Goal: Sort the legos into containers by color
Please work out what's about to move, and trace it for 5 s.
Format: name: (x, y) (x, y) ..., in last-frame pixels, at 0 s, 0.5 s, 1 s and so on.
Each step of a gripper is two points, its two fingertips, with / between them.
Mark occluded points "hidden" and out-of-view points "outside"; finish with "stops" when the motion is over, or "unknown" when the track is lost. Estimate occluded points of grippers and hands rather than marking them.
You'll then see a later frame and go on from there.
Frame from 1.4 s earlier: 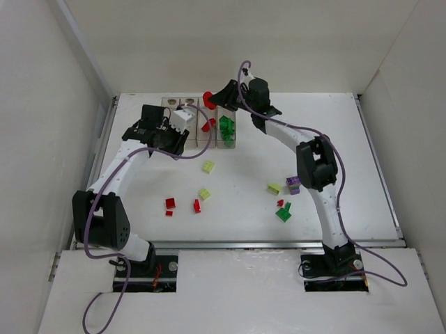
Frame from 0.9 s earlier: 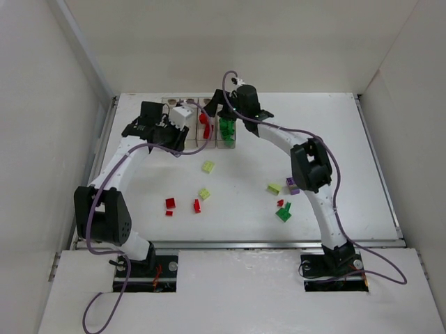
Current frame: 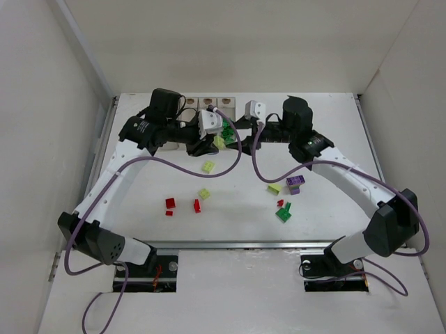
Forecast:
square lime lego: (219, 143) (220, 143) (221, 144) (222, 145) (222, 147) (221, 149) (217, 141) (206, 100) hidden (186, 128) (186, 128)
robot's left gripper: (218, 140)/(219, 149) (222, 139)/(223, 148) (222, 142)/(223, 151) (217, 134)/(221, 161) (216, 146)/(217, 155) (213, 150)/(215, 158) (199, 157)/(201, 165) (169, 155)/(175, 160) (164, 154)/(171, 157) (163, 122)/(170, 125) (160, 120)/(179, 129)
robot's right gripper: (226, 145)/(227, 128) (219, 157)/(218, 141) (220, 154)/(219, 144) (219, 154)/(219, 145) (219, 155)/(219, 144) (219, 155)/(218, 146) (224, 143)/(225, 134) (193, 108)/(198, 104) (183, 115)/(196, 109) (186, 109)/(200, 102) (224, 84)/(239, 77)

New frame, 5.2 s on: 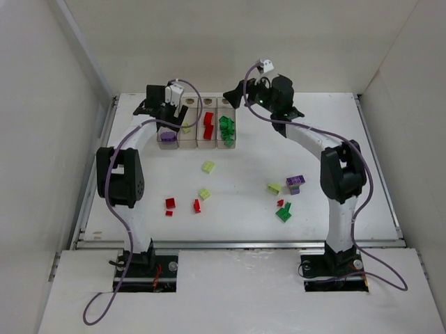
patterned purple lego: (295, 180) (295, 180) (295, 180) (295, 180) (295, 180) (283, 163) (252, 142) (238, 133) (236, 134) (233, 131) (231, 130)
green lego brick: (295, 186) (295, 186) (295, 186) (295, 186) (295, 186) (281, 168) (246, 145) (230, 135) (228, 135) (226, 133) (224, 132)
small purple lego: (295, 191) (295, 191) (295, 191) (295, 191) (295, 191) (281, 172) (241, 144) (223, 134) hidden (217, 131) (217, 131)
robot's left gripper: (156, 115)/(177, 124) (169, 106)/(194, 125) (182, 145)/(201, 165) (179, 146)/(200, 166) (179, 146)/(199, 165) (185, 147)/(203, 169) (212, 130)/(225, 155) (225, 125)/(231, 148) (228, 131)/(232, 145) (227, 132)/(231, 144) (226, 135)/(230, 145)
robot's right gripper: (224, 94)/(240, 86) (281, 101)/(307, 100) (287, 165)/(311, 168) (283, 179)/(306, 178) (286, 181)/(303, 181) (274, 162)/(289, 162) (231, 135)/(236, 129) (235, 142)/(234, 130) (235, 142)/(233, 130) (229, 139)/(228, 127) (228, 140)/(227, 128)

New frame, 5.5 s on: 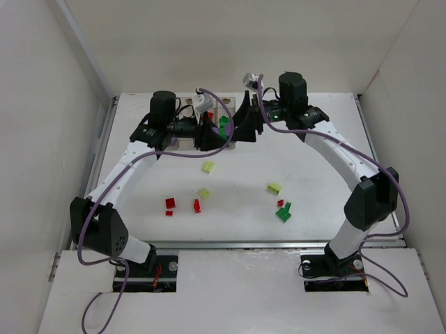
patterned purple lego: (231, 129) hidden hidden hidden (169, 135) (171, 133) (169, 127) hidden hidden hidden (169, 127)
green lego brick: (223, 131) hidden hidden hidden hidden hidden (204, 146) (212, 149) (211, 151) (211, 151) (222, 132)
small purple lego: (216, 131) hidden hidden hidden hidden hidden (205, 146) (205, 147) (204, 149) hidden hidden
robot's left gripper: (226, 136)/(228, 142) (190, 149)/(196, 154) (145, 149)/(154, 151) (138, 150)/(147, 151) (142, 150)/(151, 151) (177, 149)/(183, 154) (209, 144)/(211, 153) (214, 151)/(215, 159) (215, 148)/(217, 166) (212, 153)/(213, 162) (200, 156)/(203, 163)
robot's right gripper: (227, 139)/(226, 127) (211, 118)/(213, 110) (169, 116)/(177, 115) (158, 126)/(168, 127) (160, 122)/(174, 122) (190, 105)/(199, 93) (215, 149)/(216, 133) (213, 158)/(212, 148) (213, 158)/(211, 149) (212, 158)/(211, 149) (224, 139)/(225, 131)

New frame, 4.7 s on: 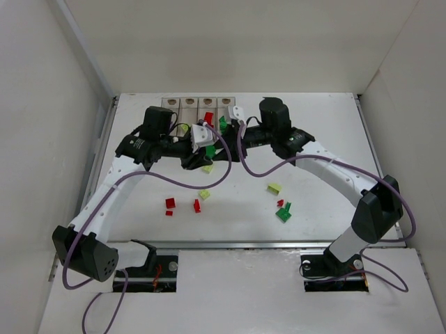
green lego brick: (210, 151) (231, 117) (227, 124) (226, 124) (229, 124) (229, 124) (229, 124) (229, 124) hidden hidden (229, 124)
wide lime lego: (274, 189) (274, 189) (274, 189) (274, 189) (274, 189) (274, 189) (273, 191) (238, 147) (196, 124) (190, 139) hidden
robot's left gripper: (212, 153)/(213, 161) (192, 157)/(196, 164) (167, 133)/(173, 136) (162, 120)/(174, 124) (150, 108)/(174, 116) (157, 149)/(180, 163) (158, 158)/(182, 173) (156, 164)/(179, 179) (149, 167)/(173, 180) (149, 168)/(173, 180) (195, 153)/(210, 173)
robot's right gripper: (212, 158)/(211, 149) (230, 123)/(233, 118) (220, 120)/(234, 115) (221, 111)/(237, 104) (244, 108)/(265, 100) (259, 188)/(275, 174) (268, 193)/(274, 187) (238, 149)/(242, 147) (193, 115)/(196, 115) (178, 123)/(194, 119) (218, 107)/(237, 99)

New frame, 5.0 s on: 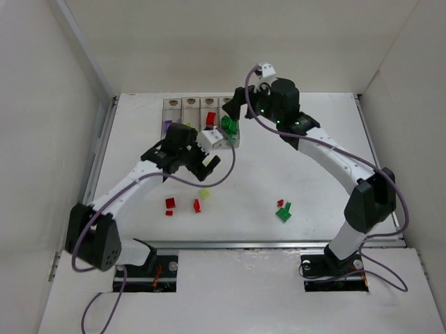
square lime lego: (208, 167) hidden hidden hidden hidden (194, 133) hidden (194, 132) (194, 132) hidden hidden
robot's left gripper: (197, 152)/(212, 171) (198, 160)/(216, 174) (202, 166)/(209, 171) (206, 160)/(211, 164) (189, 128)/(196, 130) (179, 125)/(200, 129) (176, 130)/(198, 145) (200, 175)/(212, 195) (198, 182)/(210, 198) (204, 188)/(208, 193) (188, 116)/(194, 119)
robot's right gripper: (222, 107)/(241, 100) (240, 122)/(260, 117) (240, 119)/(259, 113) (239, 115)/(258, 109) (239, 115)/(258, 108) (237, 113)/(257, 107) (255, 109)/(280, 101) (271, 116)/(298, 109) (271, 120)/(297, 114) (270, 121)/(296, 114) (254, 120)/(278, 112)

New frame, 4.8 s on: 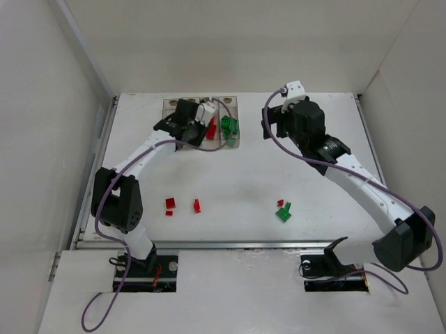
narrow red lego: (197, 206) (197, 206) (197, 206) (197, 206) (197, 206) (197, 202) hidden hidden (208, 125) stops
robot's left gripper: (195, 139)/(200, 143) (179, 121)/(198, 129) (149, 91)/(177, 97) (81, 139)/(113, 134) (79, 156)/(114, 150) (83, 159)/(117, 154) (77, 164)/(110, 153) (98, 162)/(132, 165) (154, 160)/(167, 182) (172, 190)/(176, 213) (171, 197)/(175, 212)
robot's right gripper: (263, 121)/(288, 114) (248, 119)/(271, 110) (226, 150)/(243, 133) (201, 189)/(218, 175) (189, 205)/(208, 196) (194, 202)/(194, 202) (182, 156)/(185, 154) (208, 114)/(212, 114) (197, 121)/(216, 116) (208, 105)/(230, 99) (211, 116)/(232, 109)

